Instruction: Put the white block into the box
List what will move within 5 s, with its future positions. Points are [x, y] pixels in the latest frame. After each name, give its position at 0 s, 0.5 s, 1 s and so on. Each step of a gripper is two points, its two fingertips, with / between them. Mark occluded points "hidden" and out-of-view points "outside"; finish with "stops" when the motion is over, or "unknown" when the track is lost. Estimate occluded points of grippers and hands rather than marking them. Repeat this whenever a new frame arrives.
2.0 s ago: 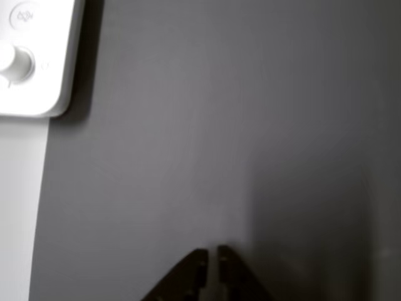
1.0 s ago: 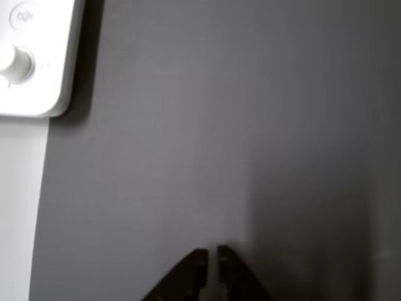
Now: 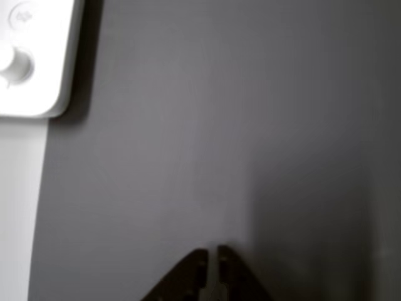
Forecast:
white block: hidden hidden [400, 245] [326, 189] [262, 154] [215, 154] [193, 173] [180, 202] [171, 219] [163, 232] [159, 230]
black gripper: [203, 250]/[222, 246] [203, 250]/[222, 246] [203, 250]/[222, 246] [203, 250]/[222, 247] [203, 251]/[222, 247] [202, 251]/[222, 247] [201, 250]/[222, 246] [169, 248]/[222, 246] [125, 249]/[221, 246] [88, 249]/[220, 245] [86, 249]/[220, 245]

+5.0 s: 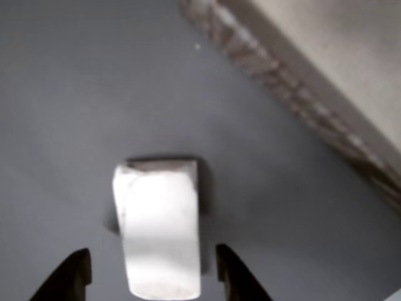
white block: [159, 230] [154, 236] [158, 245] [164, 253] [180, 253] [185, 252] stops
black gripper: [85, 250]/[220, 245] [93, 248]/[220, 245] [98, 247]/[221, 245] [104, 246]/[221, 245] [133, 244]/[226, 245] [143, 244]/[228, 245] stops

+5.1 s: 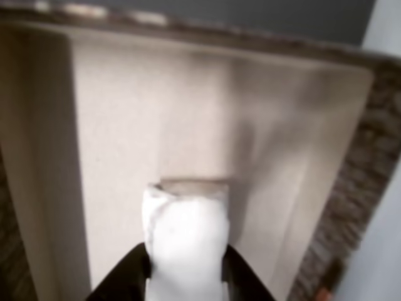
white block: [186, 252] [179, 248] [179, 228] [188, 188] [278, 194] hidden hidden hidden hidden hidden hidden
black gripper: [143, 243]/[228, 245] [126, 245]/[223, 245] [93, 248]/[221, 245] [84, 252]/[221, 245] [162, 247]/[221, 246] [198, 250]/[222, 247] [204, 250]/[222, 247] stops

